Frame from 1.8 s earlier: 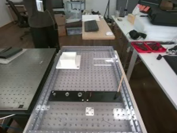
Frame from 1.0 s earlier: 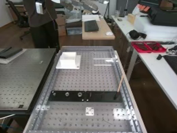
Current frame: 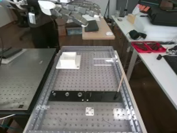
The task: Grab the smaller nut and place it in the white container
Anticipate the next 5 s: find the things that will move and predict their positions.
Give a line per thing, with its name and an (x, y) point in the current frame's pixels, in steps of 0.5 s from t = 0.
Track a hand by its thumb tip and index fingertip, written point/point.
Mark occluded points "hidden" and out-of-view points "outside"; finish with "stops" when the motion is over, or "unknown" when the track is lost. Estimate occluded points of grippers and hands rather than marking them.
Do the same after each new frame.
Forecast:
five-fingered robot hand: (86, 26)/(98, 16) (71, 48)/(85, 39) (60, 69)/(73, 60) (57, 82)/(69, 74) (57, 90)/(69, 81) (58, 96)/(69, 87) (60, 100)/(70, 91) (61, 105)/(71, 97) (62, 108)/(71, 99) (63, 109)/(72, 101) (64, 109)/(72, 102)
human hand in black glove on the left: outside outside (33, 9)/(37, 7) (33, 15)/(36, 12) (31, 19)/(35, 16) (30, 24)/(34, 21) (30, 28)/(34, 26) (31, 31)/(34, 28) (31, 33)/(35, 30) (31, 33)/(36, 30) (32, 34)/(37, 30)
bare human hand on the right: outside outside outside outside outside (47, 27)/(51, 29) (45, 29)/(48, 32) (44, 30)/(47, 32) stops

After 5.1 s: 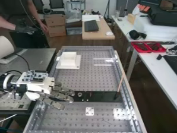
five-fingered robot hand: (64, 109)/(72, 102) (64, 109)/(73, 102) (65, 110)/(74, 102) (66, 110)/(74, 102) (66, 109)/(75, 102) (65, 110)/(74, 102) (65, 110)/(74, 102) (66, 110)/(75, 102) (67, 110)/(75, 102) (67, 109)/(76, 101) (68, 108)/(76, 101)

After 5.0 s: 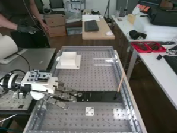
five-fingered robot hand: (68, 108)/(76, 101) (69, 102)/(77, 94) (76, 79)/(81, 73) (82, 60)/(86, 55) (83, 52)/(87, 48) (84, 54)/(87, 49) (85, 53)/(89, 49) (88, 52)/(95, 46) (90, 51)/(101, 42) (92, 50)/(104, 40) (93, 48)/(105, 39)
human hand in black glove on the left: (33, 33)/(38, 30) (34, 28)/(38, 26) (37, 22)/(43, 19) outside outside outside (44, 13)/(47, 11) outside outside outside outside
bare human hand on the right: (46, 31)/(49, 33) (46, 31)/(49, 34) (45, 31)/(48, 35) (45, 31)/(48, 34) (46, 30)/(49, 33) (48, 29)/(51, 31) (58, 28)/(62, 28) (76, 27)/(81, 26) outside outside outside

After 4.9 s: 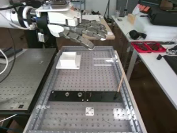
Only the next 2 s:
five-fingered robot hand: (93, 49)/(105, 39) (91, 47)/(103, 37) (90, 46)/(102, 36) (87, 42)/(99, 33) (84, 40)/(96, 30)

